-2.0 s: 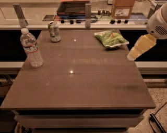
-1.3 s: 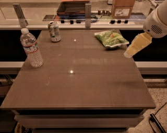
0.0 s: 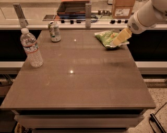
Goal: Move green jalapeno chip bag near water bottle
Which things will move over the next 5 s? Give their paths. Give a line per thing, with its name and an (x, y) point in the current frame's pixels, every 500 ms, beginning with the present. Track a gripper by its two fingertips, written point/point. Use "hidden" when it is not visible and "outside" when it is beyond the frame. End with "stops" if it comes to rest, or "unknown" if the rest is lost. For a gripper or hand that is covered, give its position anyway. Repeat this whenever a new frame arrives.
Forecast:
robot gripper: (112, 45)/(112, 43) (111, 44)/(110, 41) (109, 44)/(109, 40) (108, 45)/(109, 39) (107, 46)/(108, 39) (106, 46)/(108, 38) (108, 44)/(108, 38) (108, 43)/(108, 39) (108, 42)/(108, 40) stops

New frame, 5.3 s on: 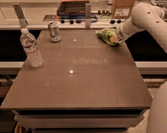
green jalapeno chip bag: (111, 36) (111, 36) (112, 36) (112, 35) (111, 34) (110, 34) (104, 34) (94, 37) (84, 42) (77, 49) (71, 57)
robot gripper: (108, 42)/(108, 41) (109, 41)/(109, 40) (111, 39)/(111, 38) (110, 39)/(111, 37) (110, 38)/(110, 36) (108, 37)/(109, 36) (103, 38)/(103, 37) (92, 42)/(93, 40) (82, 46)/(83, 45) (76, 53)/(76, 51) (71, 61)/(71, 60)

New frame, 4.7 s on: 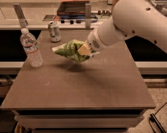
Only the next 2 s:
green jalapeno chip bag: (75, 51) (69, 60) (65, 65) (62, 67) (62, 68)
robot gripper: (74, 55)/(74, 54) (69, 65)/(69, 63) (65, 70)/(65, 68) (62, 72)/(63, 71) (62, 72)/(62, 71)

